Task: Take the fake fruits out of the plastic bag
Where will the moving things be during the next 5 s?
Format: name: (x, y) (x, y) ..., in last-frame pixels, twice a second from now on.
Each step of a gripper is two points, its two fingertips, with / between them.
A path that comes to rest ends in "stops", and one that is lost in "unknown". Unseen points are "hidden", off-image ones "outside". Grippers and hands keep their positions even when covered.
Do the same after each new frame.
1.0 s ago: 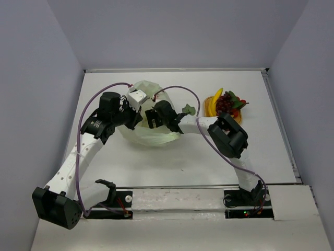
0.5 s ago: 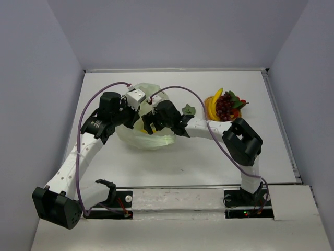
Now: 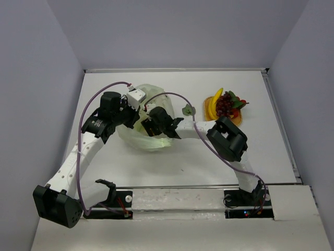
translucent green plastic bag: (146, 118) (146, 114) (145, 109) (142, 109) (142, 109) (142, 109) (142, 110) (142, 110) (139, 110) (122, 108) (122, 105)
yellow fake mango: hidden (160, 124) (156, 91) (228, 73) (242, 113) (242, 117) (239, 120) stops
robot's left gripper: (140, 117)/(140, 117) (138, 116)/(138, 116) (134, 111)/(134, 111) (129, 107)/(129, 107) (129, 107)/(129, 107) (130, 107)/(130, 107) (130, 108)/(130, 108) (130, 108)/(130, 108) (125, 106)/(125, 106) (109, 101)/(109, 101) (107, 98)/(107, 98)
robot's right gripper: (147, 133)/(157, 126) (152, 122)/(159, 117) (150, 94)/(158, 90) (222, 70)/(232, 72) (241, 110)/(248, 116) (238, 112)/(245, 118) (233, 113)/(243, 122) (237, 107)/(249, 117) (247, 94)/(262, 104) (229, 93)/(242, 96) (186, 106)/(196, 105)

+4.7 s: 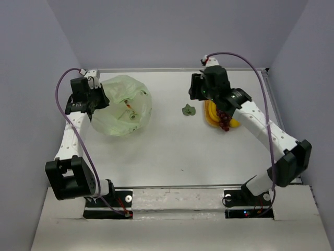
green fake leaf: (189, 110) (189, 110) (189, 112) (187, 115) (187, 115) (187, 115) (187, 115) (202, 97) (220, 79) (216, 93) (214, 97)
robot's left gripper: (109, 100)/(109, 100) (106, 97)/(106, 97) (106, 97)/(106, 97) (106, 97)/(106, 97) (105, 97)/(105, 97) (95, 96)/(112, 94) (90, 84)/(109, 83) (85, 81)/(105, 80) (85, 79)/(105, 79) (85, 80)/(105, 80) (81, 83)/(101, 82)
robot's right gripper: (192, 91)/(201, 90) (186, 112)/(195, 110) (190, 111)/(191, 111) (189, 99)/(189, 99) (205, 82)/(208, 83) (181, 107)/(194, 106) (186, 115)/(192, 115) (189, 108)/(189, 108) (238, 71)/(240, 72) (226, 81)/(242, 84) (247, 82)/(266, 90)

